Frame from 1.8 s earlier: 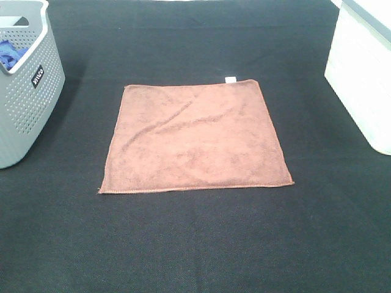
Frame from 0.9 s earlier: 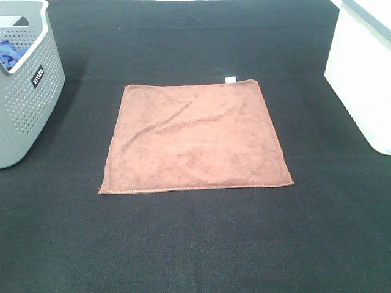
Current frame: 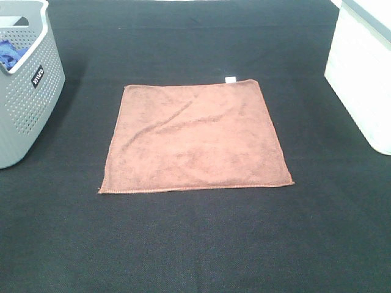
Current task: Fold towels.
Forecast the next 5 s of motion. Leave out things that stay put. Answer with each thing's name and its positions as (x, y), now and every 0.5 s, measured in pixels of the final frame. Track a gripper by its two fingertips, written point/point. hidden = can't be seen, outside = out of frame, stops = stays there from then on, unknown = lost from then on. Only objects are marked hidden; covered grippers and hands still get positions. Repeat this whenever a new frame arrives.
left gripper: outside outside outside outside outside outside outside outside (89, 168)/(62, 187) (100, 164)/(75, 181) (109, 167)/(84, 183)
right gripper: outside outside outside outside outside outside outside outside (295, 144)/(333, 160) (287, 144)/(317, 162) (271, 145)/(300, 161)

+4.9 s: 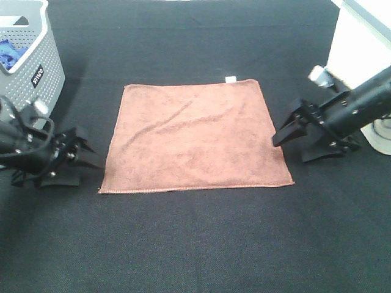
orange towel: (195, 139) (195, 139) (196, 140) (197, 142) (195, 139) (192, 134) (190, 129) (189, 123) stops
left gripper: (104, 168)/(79, 184) (124, 165)/(98, 181) (131, 170)/(112, 181) (130, 178)/(125, 183) (126, 160)/(124, 164) (122, 135)/(119, 139) (117, 110)/(115, 114) (125, 101)/(123, 104) (132, 99)/(124, 105) (135, 102)/(116, 114) (137, 103)/(111, 119)
right gripper: (274, 145)/(304, 161) (263, 147)/(291, 161) (261, 153)/(280, 162) (264, 160)/(270, 163) (262, 147)/(265, 149) (260, 129)/(263, 131) (257, 111)/(260, 113) (250, 102)/(253, 105) (248, 99)/(259, 104) (252, 100)/(276, 109) (254, 100)/(289, 111)

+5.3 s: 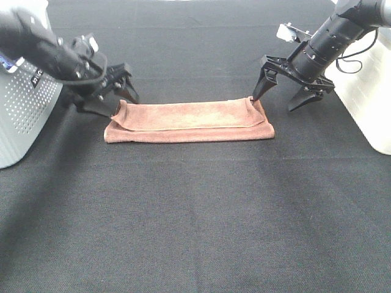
orange towel: (189, 122) (189, 122) (180, 119) (170, 115) (172, 110) (193, 117) (201, 120) stops
left gripper: (137, 103)/(112, 116) (132, 115)/(104, 127) (119, 105)/(103, 113) (106, 92)/(102, 95) (141, 68)/(137, 71) (199, 87)/(194, 91) (230, 94)/(218, 104) (220, 66)/(201, 83) (173, 32)/(154, 48) (172, 38)/(153, 54) (172, 40)/(154, 55)
right gripper: (254, 100)/(289, 110) (254, 100)/(289, 110) (254, 100)/(289, 110) (254, 100)/(289, 110) (254, 100)/(289, 111) (254, 100)/(289, 111) (254, 100)/(288, 111) (231, 83)/(263, 100) (187, 57)/(214, 83) (176, 80)/(200, 104) (196, 85)/(220, 110)

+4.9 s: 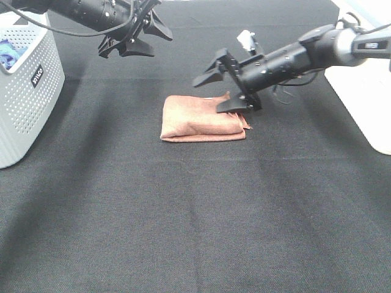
right gripper: (194, 85)/(217, 111) (214, 82)/(242, 104) (235, 79)/(267, 97) outside outside outside outside outside outside outside outside

